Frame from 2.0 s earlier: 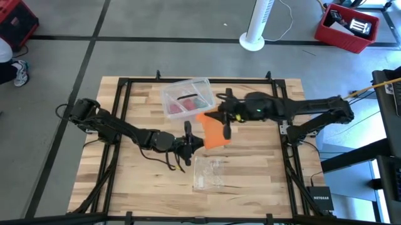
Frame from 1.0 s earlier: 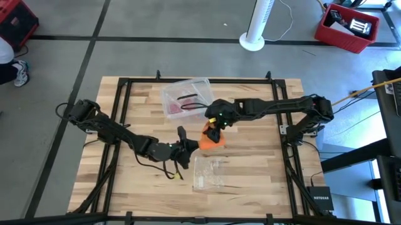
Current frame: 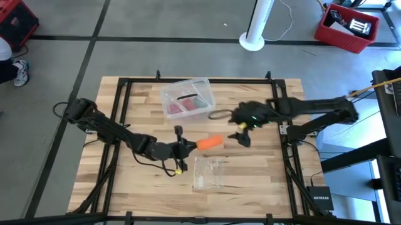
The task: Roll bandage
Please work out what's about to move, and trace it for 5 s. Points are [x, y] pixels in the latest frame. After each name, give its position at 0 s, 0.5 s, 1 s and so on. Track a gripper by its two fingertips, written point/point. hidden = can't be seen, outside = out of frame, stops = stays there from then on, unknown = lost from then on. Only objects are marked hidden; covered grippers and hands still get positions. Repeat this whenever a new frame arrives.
orange bandage: [209, 142] [212, 144] [214, 138] [214, 138] [214, 142] [215, 142] [216, 139] [217, 129] [214, 133] [211, 131] [211, 131]
robot's left gripper: [200, 144]/[200, 144] [202, 144]/[202, 145] [205, 139]/[205, 139] [205, 139]/[205, 139] [205, 142]/[205, 142] [205, 141]/[205, 142] [206, 139]/[206, 139] [205, 123]/[205, 123] [204, 129]/[204, 129] [203, 135]/[203, 135] [203, 135]/[203, 135]
robot's right gripper: [228, 137]/[229, 122] [229, 143]/[231, 130] [222, 147]/[223, 137] [219, 143]/[221, 134] [220, 143]/[221, 134] [219, 143]/[220, 136] [219, 140]/[219, 140] [219, 148]/[219, 148] [215, 144]/[215, 144] [211, 129]/[212, 129] [210, 130]/[213, 123]

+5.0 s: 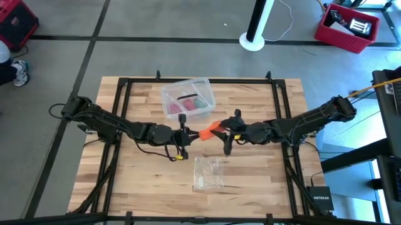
orange bandage: [211, 131] [209, 131] [207, 134] [205, 142] [203, 149] [203, 150] [201, 149] [199, 145] [195, 144] [188, 140] [181, 136]
robot's left gripper: [203, 135]/[203, 135] [202, 136]/[202, 136] [201, 138]/[201, 138] [200, 142]/[200, 142] [201, 147]/[201, 147] [200, 148]/[200, 148] [199, 148]/[199, 148] [191, 142]/[191, 148] [190, 141]/[190, 147] [189, 140]/[189, 146] [177, 149]/[178, 155]
robot's right gripper: [210, 130]/[213, 123] [208, 129]/[212, 120] [206, 132]/[210, 126] [206, 138]/[210, 133] [206, 145]/[210, 139] [204, 144]/[207, 138] [204, 146]/[207, 139] [209, 144]/[211, 137] [206, 151]/[207, 144] [203, 152]/[204, 144] [204, 160]/[205, 153]

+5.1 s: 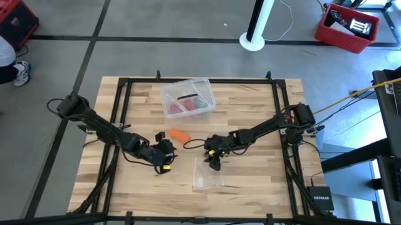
clear plastic bag: [209, 173] [207, 174] [207, 175] [209, 167] [209, 157] [207, 154] [204, 154] stops
robot's left gripper: [177, 150]/[177, 155] [178, 149]/[179, 155] [177, 149]/[179, 155] [180, 148]/[181, 154] [189, 144]/[191, 149] [197, 139]/[199, 144] [198, 135]/[200, 140] [200, 136]/[201, 138] [199, 139]/[200, 140] [198, 146]/[198, 147] [198, 145]/[198, 146]
robot's right gripper: [204, 161]/[205, 154] [204, 163]/[205, 157] [203, 165]/[204, 159] [203, 157]/[203, 157] [209, 140]/[209, 140] [205, 139]/[205, 139] [204, 140]/[204, 140] stops

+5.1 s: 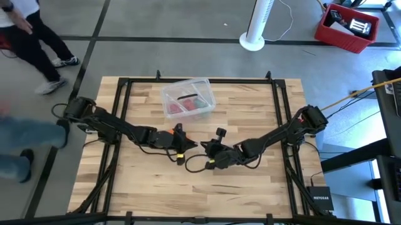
clear plastic bag: [202, 153] [207, 149] [208, 144] [208, 143] [209, 141] [212, 138] [211, 143] stops
robot's left gripper: [197, 145]/[197, 145] [195, 145]/[195, 145] [194, 147]/[194, 148] [195, 147]/[195, 148] [195, 144]/[195, 146] [194, 145]/[194, 147] [194, 140]/[194, 147] [195, 142]/[195, 150] stops
robot's right gripper: [201, 143]/[202, 142] [197, 147]/[197, 139] [196, 145]/[196, 143] [193, 144]/[193, 143] [192, 138]/[192, 138] [198, 137]/[198, 137] [198, 145]/[198, 145] stops

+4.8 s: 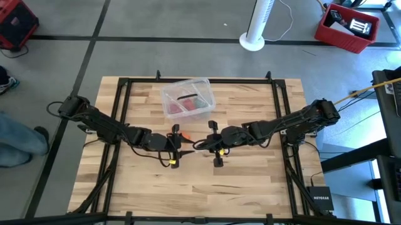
orange bandage: [179, 136] [179, 136] [179, 136] [179, 136] [179, 136] [179, 136] [180, 137] [175, 148] [170, 154] [169, 156] [167, 156]
clear plastic bag: [210, 144] [209, 144] [206, 145] [204, 144] [194, 133] [187, 128] [187, 128] [182, 131] [174, 141] [163, 150] [161, 154]
robot's left gripper: [194, 144]/[194, 151] [194, 144]/[194, 152] [195, 143]/[195, 150] [195, 149]/[195, 151] [178, 133]/[178, 133] [179, 131]/[179, 131] [180, 133]/[180, 133] [179, 127]/[179, 127] [174, 125]/[174, 125] [162, 138]/[162, 138] [160, 147]/[160, 147]
robot's right gripper: [197, 147]/[197, 147] [197, 147]/[197, 147] [193, 149]/[193, 149] [192, 149]/[192, 149] [198, 138]/[197, 131] [182, 137]/[181, 132] [184, 134]/[183, 129] [186, 140]/[186, 139] [180, 149]/[180, 148] [166, 155]/[166, 155] [170, 165]/[170, 165]

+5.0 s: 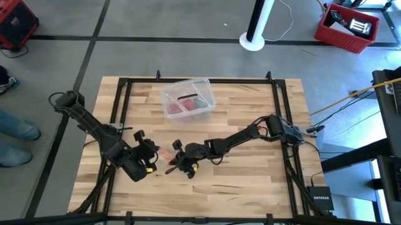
robot's left gripper: [160, 147]/[160, 147] [161, 149]/[161, 149] [159, 146]/[159, 146] [159, 148]/[159, 148] [151, 148]/[151, 148] [148, 142]/[148, 142] stops
robot's right gripper: [170, 165]/[170, 165] [168, 166]/[168, 165] [168, 166]/[167, 166] [176, 162]/[175, 154] [176, 166]/[175, 156] [173, 167]/[173, 157] [171, 167]/[171, 159] [170, 162]/[170, 161] [174, 165]/[175, 152] [164, 167]/[166, 154] [163, 168]/[165, 157]

